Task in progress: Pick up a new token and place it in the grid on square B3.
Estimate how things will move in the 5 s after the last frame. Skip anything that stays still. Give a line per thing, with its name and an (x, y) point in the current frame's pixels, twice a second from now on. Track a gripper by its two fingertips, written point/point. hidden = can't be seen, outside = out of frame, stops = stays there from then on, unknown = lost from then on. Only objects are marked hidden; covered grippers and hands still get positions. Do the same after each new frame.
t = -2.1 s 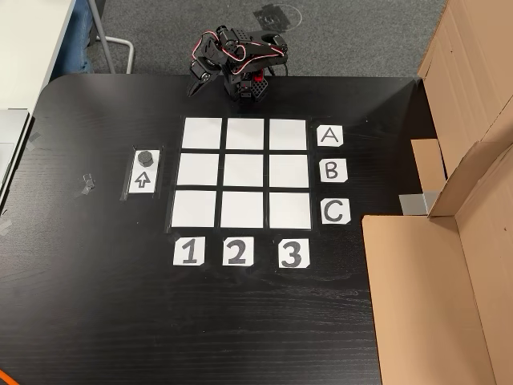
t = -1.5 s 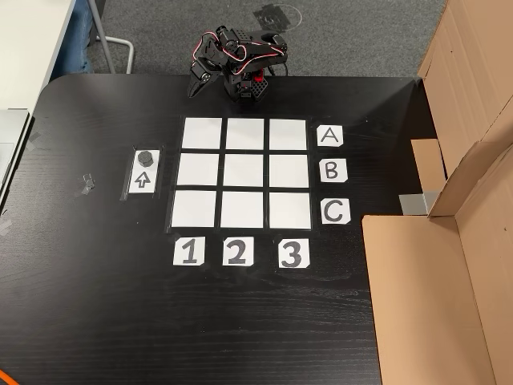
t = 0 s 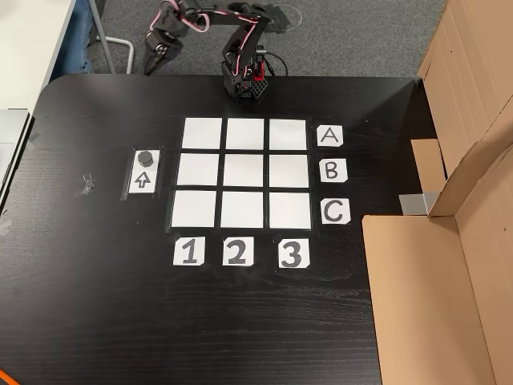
dark round token: (145, 158) (145, 158) (145, 158) (145, 158) (145, 158) (145, 158) (145, 158) (146, 155) (146, 152) (145, 145) (147, 137)
gripper: (137, 74)/(137, 74) (132, 88)/(156, 83) (134, 105)/(159, 93) (135, 119)/(159, 102) (135, 131)/(157, 112) (149, 148)/(167, 125) (148, 155)/(168, 132) (149, 160)/(170, 139) (148, 162)/(156, 156) (140, 154)/(148, 148) (144, 143)/(152, 137)

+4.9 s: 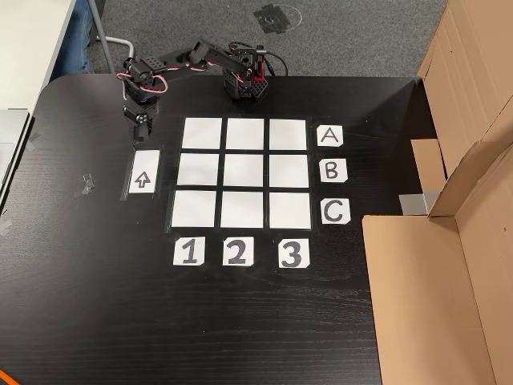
dark round token: (142, 134) (172, 147) (211, 157) (250, 161) (272, 165) (286, 169) (290, 170) stops
gripper: (139, 142)/(148, 136) (168, 155)/(174, 148) (215, 164)/(218, 155) (256, 167)/(256, 158) (280, 171)/(277, 162) (291, 174)/(288, 165) (295, 174)/(289, 157) (295, 172)/(286, 149) (296, 166)/(287, 144) (241, 154)/(243, 138) (169, 129)/(183, 116)

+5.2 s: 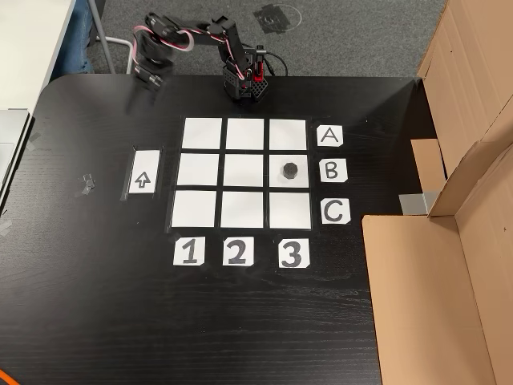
gripper: (141, 109)/(161, 100) (137, 87)/(145, 86) (158, 99)/(158, 99) (175, 103)/(175, 103) (183, 100)/(183, 100) stops

